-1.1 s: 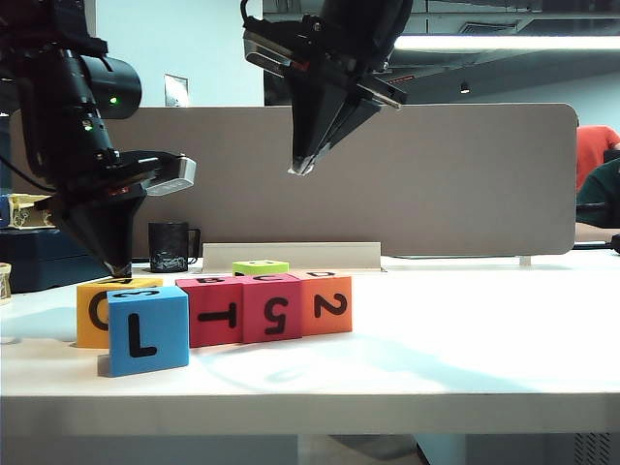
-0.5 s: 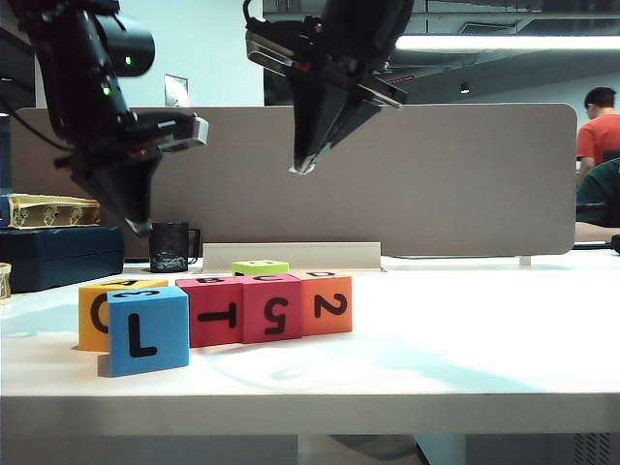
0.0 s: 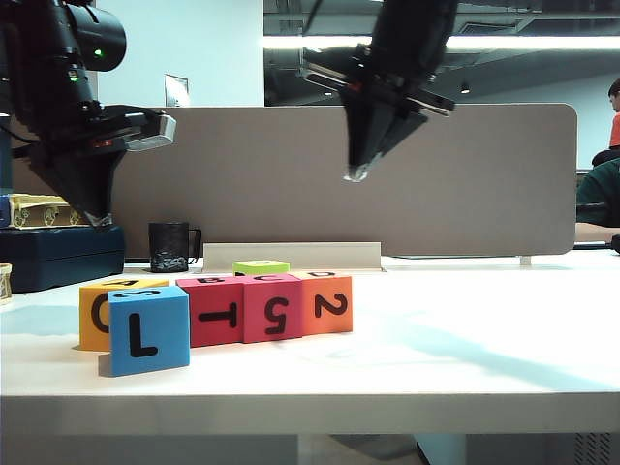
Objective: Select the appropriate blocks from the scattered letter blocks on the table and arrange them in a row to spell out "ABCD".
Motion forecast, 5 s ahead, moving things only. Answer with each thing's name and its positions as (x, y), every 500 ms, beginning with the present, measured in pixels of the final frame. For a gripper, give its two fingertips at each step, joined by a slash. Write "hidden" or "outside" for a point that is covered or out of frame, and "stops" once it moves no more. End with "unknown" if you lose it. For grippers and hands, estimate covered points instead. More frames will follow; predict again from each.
yellow letter A block: (123, 315) (123, 315) (123, 315) (123, 315) (132, 314) (146, 313) (154, 309) (162, 306) (166, 302) (171, 295) (163, 302)
red letter B block: (210, 312) (210, 312) (210, 312) (210, 312) (209, 311) (210, 309) (216, 307) (221, 306) (222, 302) (223, 297) (217, 301)
robot's left gripper: (104, 232)/(105, 231) (77, 209)/(79, 209) (47, 290)/(49, 290) (58, 301)/(61, 301) (82, 325)/(84, 325) (106, 318)/(108, 318) (117, 309)/(119, 309) (138, 312)/(140, 311) (143, 304)/(145, 303) (150, 301)/(152, 301) (134, 306)/(136, 306)
robot's right gripper: (352, 178)/(353, 178) (376, 209)/(377, 209) (381, 273)/(382, 273) (382, 303)/(383, 303) (365, 301)/(366, 301) (355, 299)/(356, 299) stops

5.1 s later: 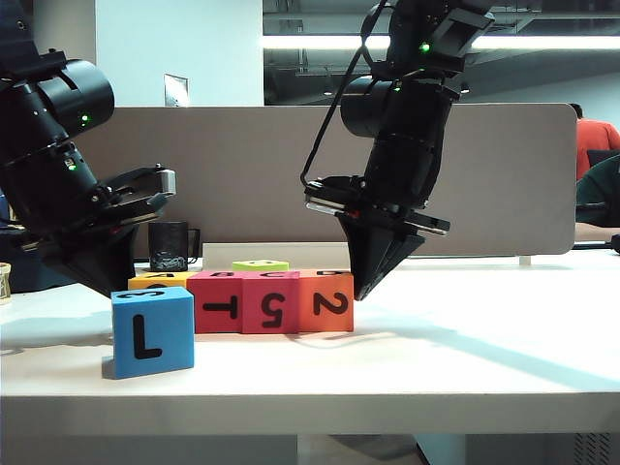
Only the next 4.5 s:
robot's left gripper: (134, 305)/(136, 305) (114, 304)/(116, 305) (109, 154)/(111, 154) (62, 29)/(65, 29) (17, 97)/(19, 97) (2, 92)/(4, 92) (6, 95)/(9, 94) outside outside outside
robot's right gripper: (356, 300)/(357, 300) (366, 301)/(367, 301) (369, 162)/(370, 162) (410, 35)/(411, 35) outside outside outside outside outside outside

